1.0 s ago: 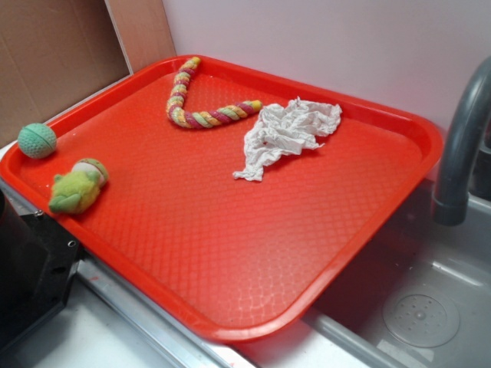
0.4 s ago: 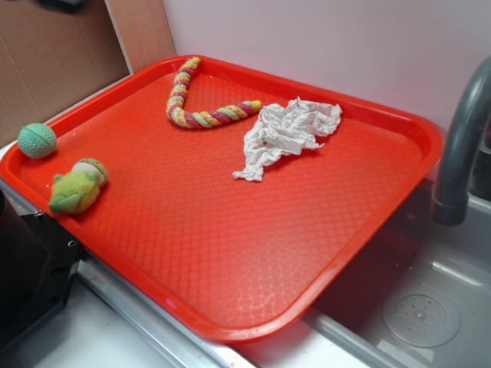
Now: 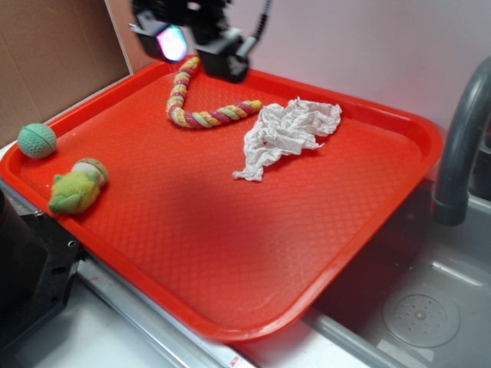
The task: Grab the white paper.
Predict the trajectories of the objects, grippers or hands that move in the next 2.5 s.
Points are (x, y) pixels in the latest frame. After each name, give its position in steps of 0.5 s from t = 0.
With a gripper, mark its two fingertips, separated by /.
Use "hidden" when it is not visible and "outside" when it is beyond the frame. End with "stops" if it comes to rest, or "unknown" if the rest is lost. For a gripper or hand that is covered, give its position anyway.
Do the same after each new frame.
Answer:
crumpled white paper: (285, 134) (286, 134) (288, 135) (281, 129) (236, 94) (150, 28)
black robot gripper: (170, 61)/(219, 79) (237, 112)/(277, 133) (259, 141)/(287, 159) (255, 135)/(273, 147) (209, 83)/(226, 95) (107, 11)/(128, 23)

